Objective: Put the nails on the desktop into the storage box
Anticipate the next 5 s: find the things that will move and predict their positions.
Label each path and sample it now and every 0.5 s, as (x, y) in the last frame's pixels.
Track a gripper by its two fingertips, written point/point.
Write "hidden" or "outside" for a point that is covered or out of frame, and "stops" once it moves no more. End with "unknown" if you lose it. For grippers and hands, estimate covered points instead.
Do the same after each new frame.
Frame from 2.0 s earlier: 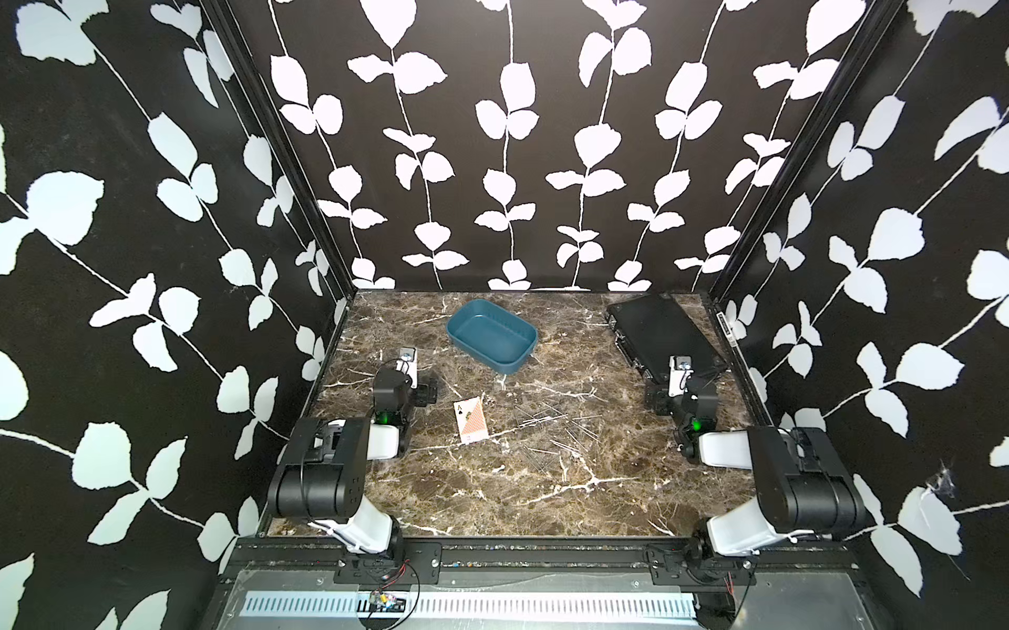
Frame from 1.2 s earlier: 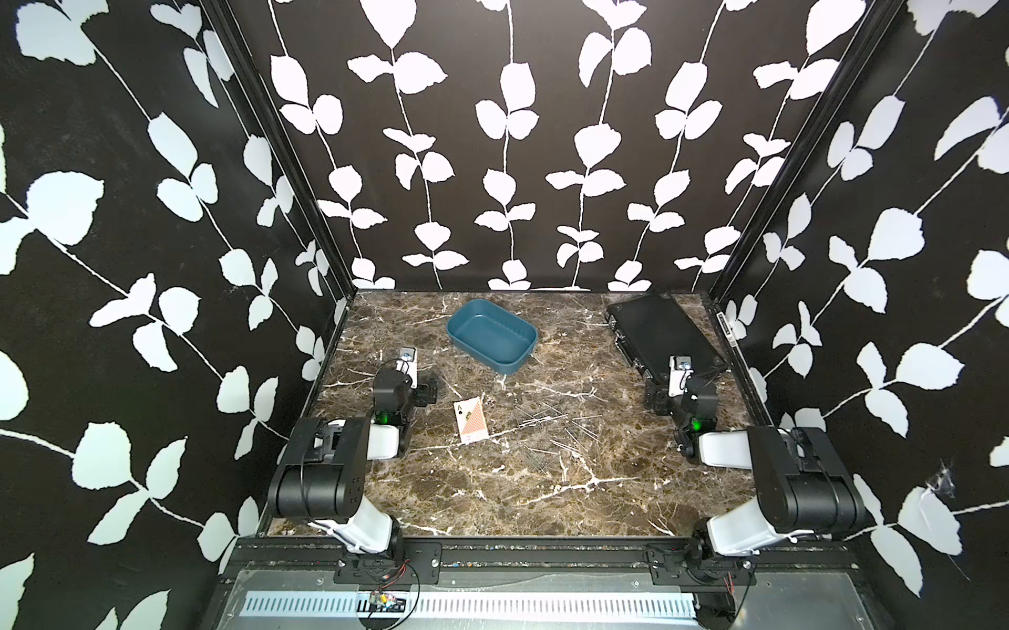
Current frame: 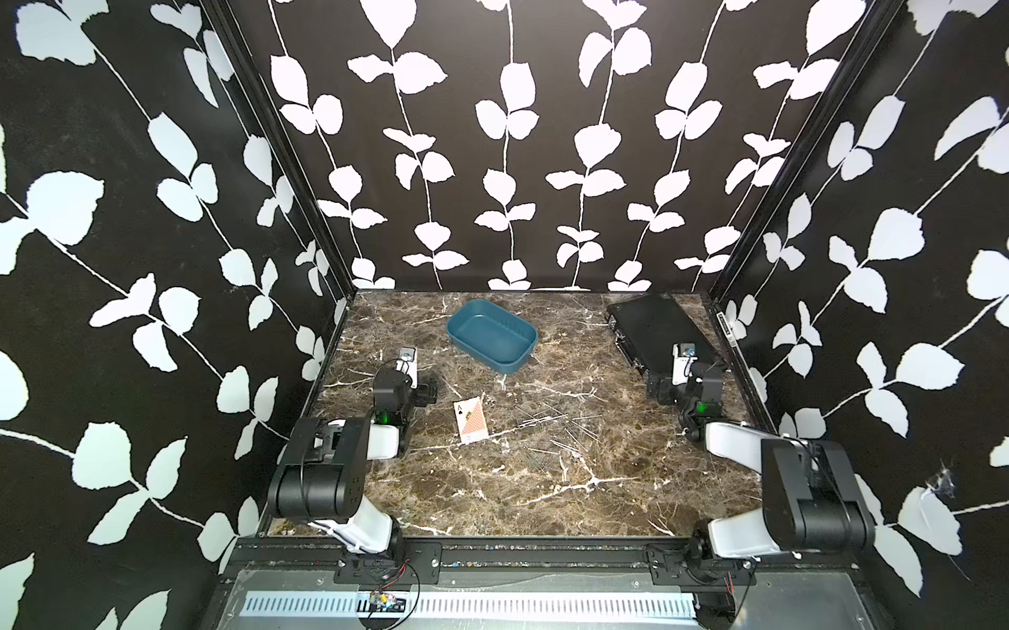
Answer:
teal plastic storage box: (492, 335) (492, 335) (492, 335) (492, 335) (492, 335) (492, 335) (492, 335) (491, 335) (494, 336) (512, 339) (533, 346)
robot's left gripper: (395, 371)/(432, 375) (396, 371)/(432, 375) (390, 366)/(427, 364) (412, 361)/(448, 353) (436, 350)/(471, 348) (440, 359)/(474, 354) (439, 372)/(473, 366) (438, 374)/(473, 369) (439, 375)/(474, 371) (439, 385)/(473, 381) (439, 386)/(473, 381)
robot's right gripper: (649, 373)/(686, 374) (655, 382)/(693, 385) (657, 373)/(695, 382) (637, 354)/(672, 365) (623, 348)/(655, 363) (568, 346)/(596, 362) (531, 340)/(556, 355) (518, 342)/(538, 354) (522, 350)/(534, 356) (539, 351)/(541, 352) (582, 350)/(583, 351)

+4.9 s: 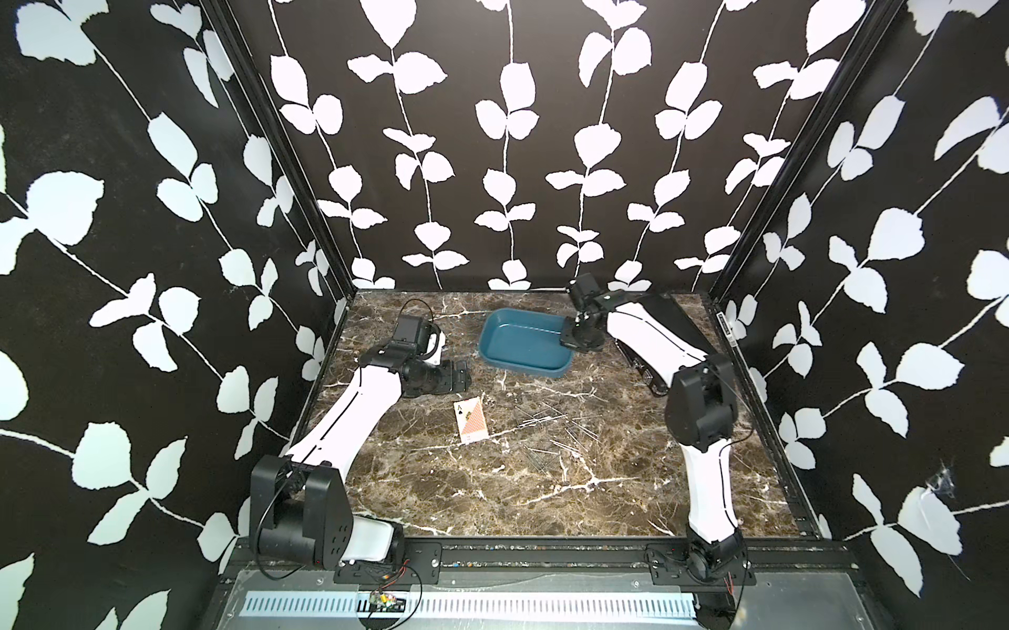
teal plastic storage box: (527, 342) (557, 362) stops
robot's left gripper: (437, 385)/(472, 381) (447, 389)/(480, 383) (456, 400)/(488, 394) (464, 398)/(496, 394) (497, 398)/(529, 402) (498, 430)/(529, 439) stops
robot's right gripper: (571, 347)/(572, 347) (601, 364)/(603, 365) (599, 365)/(601, 365) (591, 359)/(607, 363) (604, 370)/(622, 373) (596, 429)/(612, 428) (595, 423)/(609, 417) (598, 424)/(609, 411) (595, 425)/(605, 411) (591, 425)/(599, 411) (590, 426)/(595, 419)

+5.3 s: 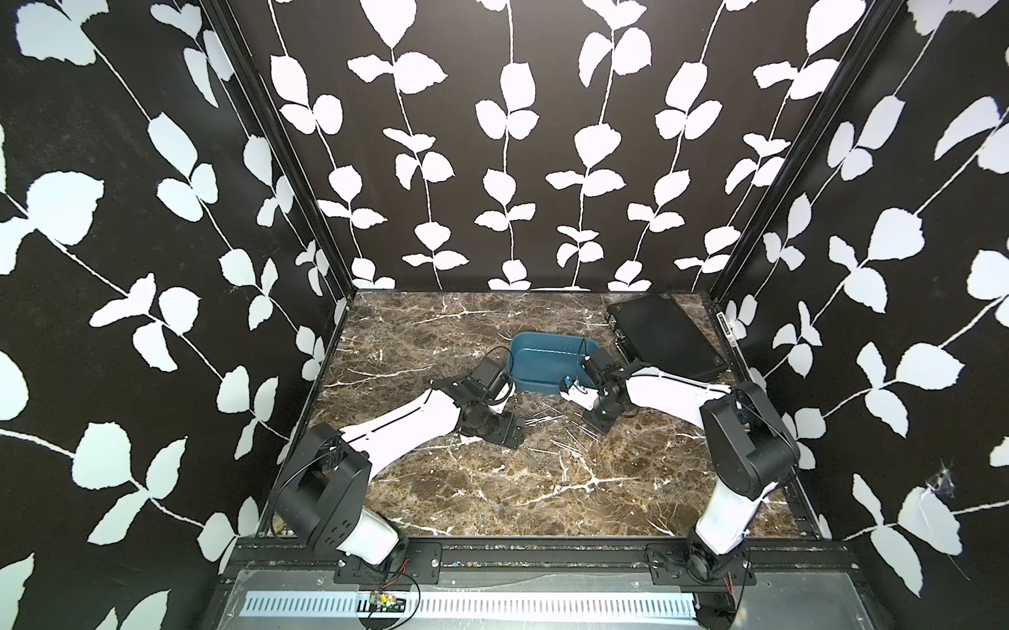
robot's left gripper: (492, 432)/(525, 440) (493, 430)/(526, 439) (498, 423)/(531, 429) (515, 378)/(537, 374) (533, 367)/(549, 363) (542, 363)/(553, 359) (548, 362)/(553, 360) (553, 354)/(553, 354) (541, 355)/(542, 355) (540, 363)/(540, 363) (539, 367)/(539, 367)
robot's right gripper: (592, 427)/(594, 424) (593, 427)/(593, 427) (590, 423)/(590, 423) (563, 393)/(563, 393) (551, 378)/(551, 378) (547, 373)/(547, 373) (544, 372)/(544, 372) (541, 365)/(552, 371) (602, 347)/(635, 350) (609, 381)/(644, 388) (598, 410)/(630, 416)

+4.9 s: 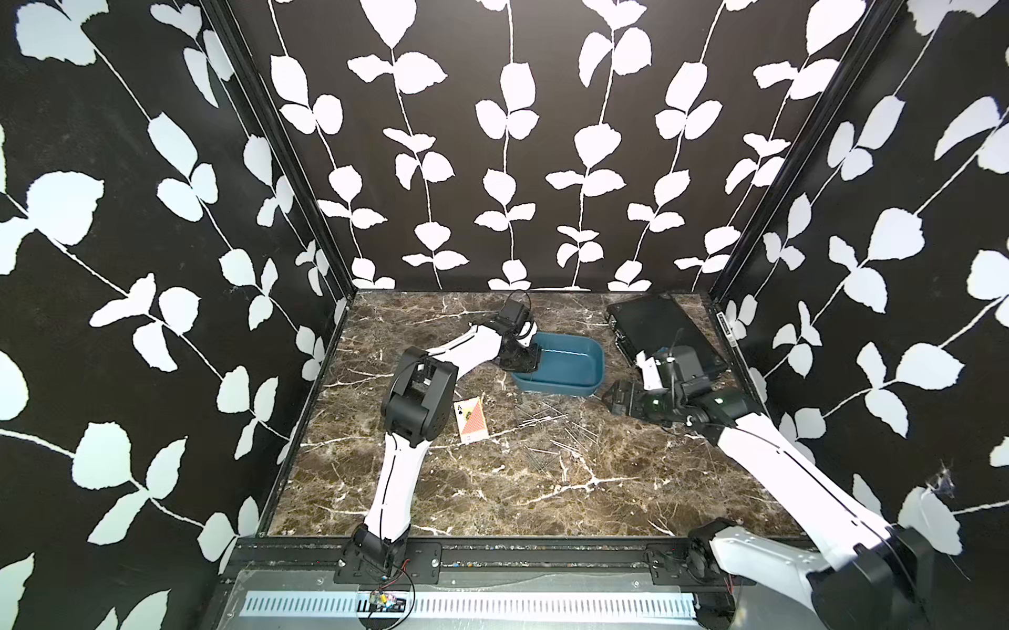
robot's left gripper: (539, 368)/(539, 368) (536, 366)/(543, 366) (533, 364)/(545, 363) (519, 370)/(532, 369) (512, 374)/(527, 374) (509, 383)/(523, 383) (507, 382)/(522, 381) (506, 377)/(521, 376) (497, 374)/(513, 372) (487, 385)/(503, 383) (488, 389)/(505, 387)
robot's right gripper: (603, 400)/(635, 408) (590, 435)/(616, 433) (591, 441)/(608, 435) (586, 435)/(599, 429) (587, 434)/(595, 430) (587, 431)/(592, 429) (589, 429)/(589, 429) (585, 428)/(585, 428) (571, 367)/(571, 367) (572, 382)/(572, 382) (574, 378)/(585, 379)

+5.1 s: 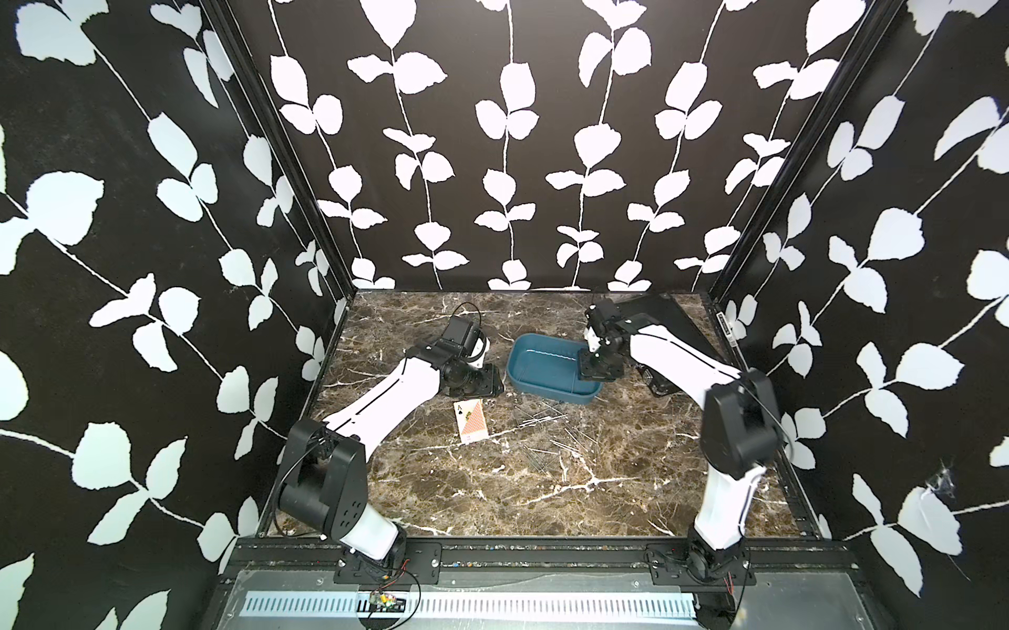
robot's right gripper: (578, 378)/(590, 379) (591, 432)/(599, 428) (592, 436)/(599, 433) (588, 441)/(596, 437) (590, 441)/(592, 439) (593, 440)/(593, 440) (598, 442)/(598, 442) (573, 402)/(573, 402) (570, 388)/(570, 388) (569, 386)/(579, 394) (576, 376)/(589, 382)

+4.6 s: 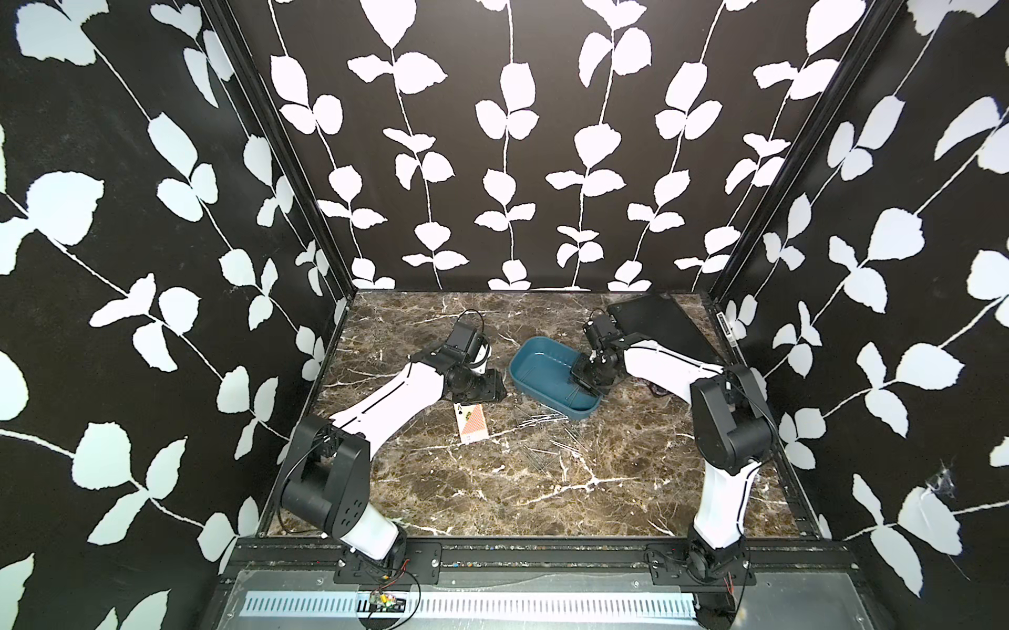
teal plastic storage box: (557, 376) (557, 376) (561, 376) (545, 353) stops
robot's left gripper: (490, 397)/(508, 394) (495, 401)/(511, 399) (511, 405)/(526, 403) (517, 396)/(532, 394) (512, 398)/(527, 397) (500, 413)/(516, 411) stops
robot's right gripper: (569, 382)/(580, 390) (585, 386)/(597, 393) (596, 406)/(608, 413) (580, 372)/(592, 379) (587, 403)/(601, 408) (582, 437)/(594, 435) (582, 433)/(588, 431) (584, 427)/(584, 427) (573, 387)/(573, 387) (552, 362)/(554, 362) (563, 409)/(573, 407)

